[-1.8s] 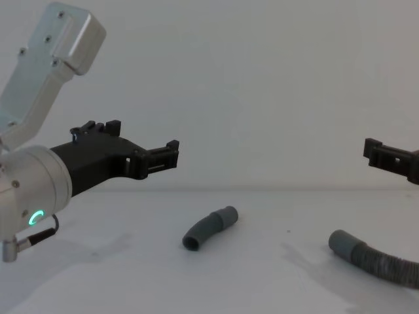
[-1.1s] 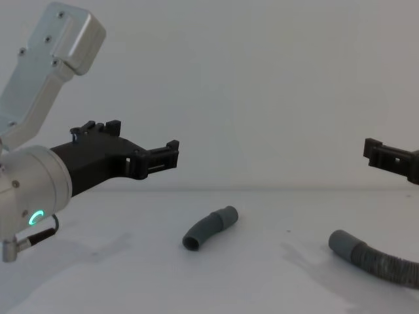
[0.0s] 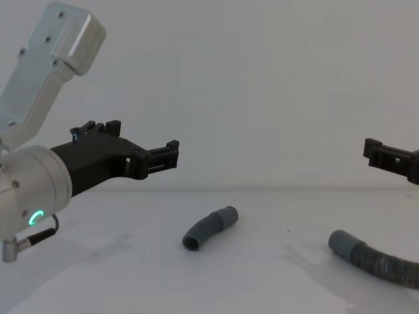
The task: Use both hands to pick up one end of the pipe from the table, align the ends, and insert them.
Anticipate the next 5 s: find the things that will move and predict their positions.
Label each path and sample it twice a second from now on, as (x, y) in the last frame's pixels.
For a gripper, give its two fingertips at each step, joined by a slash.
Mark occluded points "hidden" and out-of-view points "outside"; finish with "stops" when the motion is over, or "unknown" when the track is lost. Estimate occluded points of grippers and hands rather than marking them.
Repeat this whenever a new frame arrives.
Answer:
left gripper: (174, 145)/(115, 124) (174, 145)/(115, 124) (174, 145)/(115, 124) (174, 145)/(115, 124) (182, 154)/(126, 135) (196, 169)/(143, 153) (209, 184)/(161, 171) (223, 196)/(179, 183) (230, 209)/(189, 195) (231, 222)/(192, 205) (231, 228)/(193, 210)
right gripper: (368, 145)/(418, 128) (368, 145)/(418, 128) (368, 145)/(418, 128) (368, 145)/(418, 128) (365, 154)/(416, 137) (361, 170)/(410, 153) (357, 187)/(404, 170) (362, 202)/(407, 184) (370, 215)/(412, 198) (373, 225)/(415, 207) (376, 234)/(415, 214)

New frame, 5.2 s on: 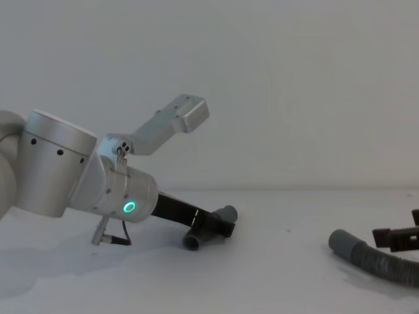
gray corrugated hose: (381, 263) (381, 263) (381, 263) (381, 263) (381, 263) (381, 263) (381, 263) (384, 263) (390, 264) stops
left gripper: (232, 230)/(193, 211) (235, 226)/(195, 207) (247, 212)/(206, 198) (243, 219)/(203, 204) (239, 226)/(200, 211) (245, 227)/(206, 212) (249, 228)/(210, 213) (250, 229)/(211, 214) (247, 229)/(214, 215) (239, 227)/(222, 217) (236, 226)/(225, 218)
right gripper: (376, 237)/(415, 217) (371, 253)/(409, 230) (369, 265)/(407, 239) (372, 267)/(410, 241) (375, 269)/(413, 243) (377, 272)/(414, 247) (379, 275)/(414, 250) (383, 271)/(407, 253) (389, 267)/(403, 255) (392, 266)/(403, 256) (393, 266)/(403, 256)

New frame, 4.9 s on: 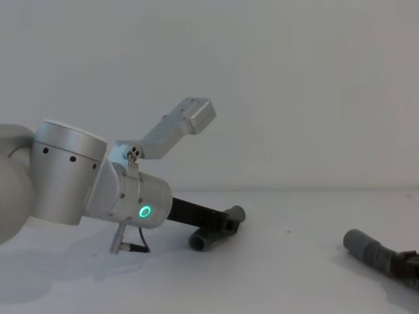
gray hose with white connector: (218, 226) (218, 226) (218, 226) (218, 226) (218, 226) (218, 225) (216, 201) (215, 190) (213, 183) (212, 177) (211, 175)
gray corrugated hose: (391, 264) (390, 264) (390, 264) (390, 264) (390, 264) (389, 263) (379, 234) (373, 202) (368, 170) (363, 139) (353, 142)
left gripper: (236, 226)/(225, 218) (236, 226)/(225, 218) (236, 226)/(225, 218) (236, 226)/(225, 218) (236, 226)/(225, 218) (235, 225)/(224, 217) (233, 203)/(223, 194) (232, 192)/(221, 184) (230, 186)/(220, 177) (228, 179)/(218, 171) (228, 178)/(218, 170)
right gripper: (393, 266)/(403, 256) (393, 266)/(403, 256) (393, 266)/(403, 256) (393, 266)/(403, 256) (393, 266)/(403, 256) (392, 265)/(402, 255) (379, 234)/(388, 225) (372, 202)/(380, 192) (367, 171)/(374, 161) (362, 140)/(369, 130) (351, 142)/(359, 131)

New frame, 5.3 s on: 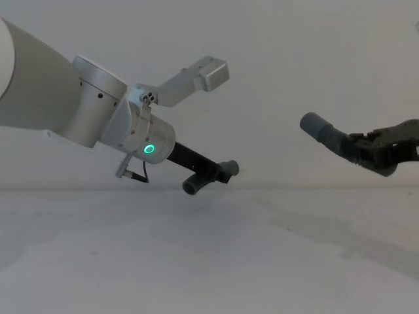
gray hose with white connector: (211, 175) (211, 175) (211, 175) (211, 175) (211, 175) (212, 175) (210, 176) (205, 179) (196, 180) (186, 179) (173, 176)
gray corrugated hose: (347, 148) (347, 152) (348, 153) (362, 152) (381, 151) (396, 150) stops
left gripper: (228, 177)/(218, 169) (228, 177)/(218, 169) (228, 177)/(218, 169) (228, 177)/(218, 169) (228, 177)/(218, 169) (228, 177)/(218, 170) (228, 178)/(217, 170) (222, 180)/(209, 170) (214, 180)/(199, 169) (204, 178)/(188, 167) (193, 174)/(175, 163)
right gripper: (344, 148)/(352, 137) (344, 151)/(352, 140) (344, 152)/(354, 142) (358, 151)/(370, 141) (378, 150)/(391, 140) (393, 148)/(407, 139) stops

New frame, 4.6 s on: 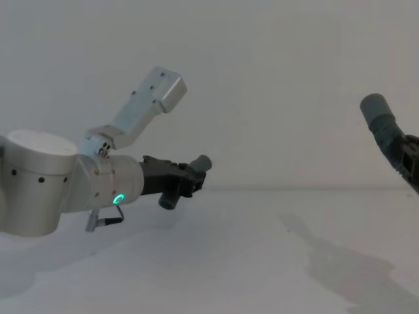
gray hose with white connector: (184, 179) (171, 175) (158, 169) (145, 159) (136, 148) (135, 147) (149, 147) (174, 141) (200, 136) (203, 142) (206, 147)
gray corrugated hose: (396, 150) (396, 150) (396, 150) (396, 150) (396, 150) (396, 150) (395, 141) (385, 134) (375, 128) (369, 142) (363, 155)
left gripper: (202, 177)/(186, 167) (191, 173)/(172, 162) (179, 165)/(158, 155) (167, 153)/(143, 143) (158, 140)/(133, 130) (157, 139)/(132, 130) (172, 142)/(148, 129) (197, 140)/(178, 122) (223, 139)/(208, 114) (226, 146)/(213, 121) (229, 154)/(217, 127)
right gripper: (393, 148)/(407, 139) (393, 148)/(407, 139) (393, 148)/(407, 139) (393, 148)/(407, 139) (393, 148)/(407, 139) (393, 148)/(407, 139) (391, 136)/(405, 126) (382, 131)/(394, 120) (373, 126)/(383, 113) (368, 141)/(377, 127) (364, 156)/(370, 141)

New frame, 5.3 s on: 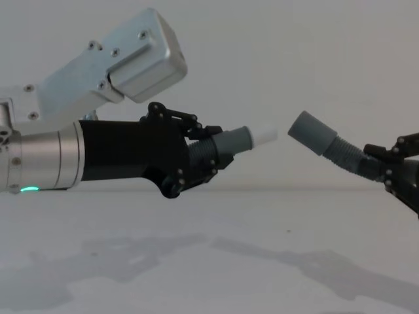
gray hose with white connector: (208, 150) (209, 156) (211, 162) (212, 165) stops
gray corrugated hose: (360, 163) (362, 173) (364, 183) (364, 185) (361, 184) (354, 180) (348, 176) (345, 169) (343, 163) (341, 158) (341, 157)
left gripper: (231, 158)/(220, 130) (232, 165)/(222, 136) (233, 171)/(224, 142) (234, 176)/(225, 146) stops
right gripper: (361, 166)/(367, 149) (364, 177)/(368, 160) (367, 188)/(370, 172) (367, 191)/(371, 175) (363, 189)/(366, 173) (356, 185)/(358, 169) (348, 181)/(351, 166) (347, 174)/(349, 158) (345, 166)/(348, 151) (343, 161)/(347, 145) (343, 160)/(346, 144)

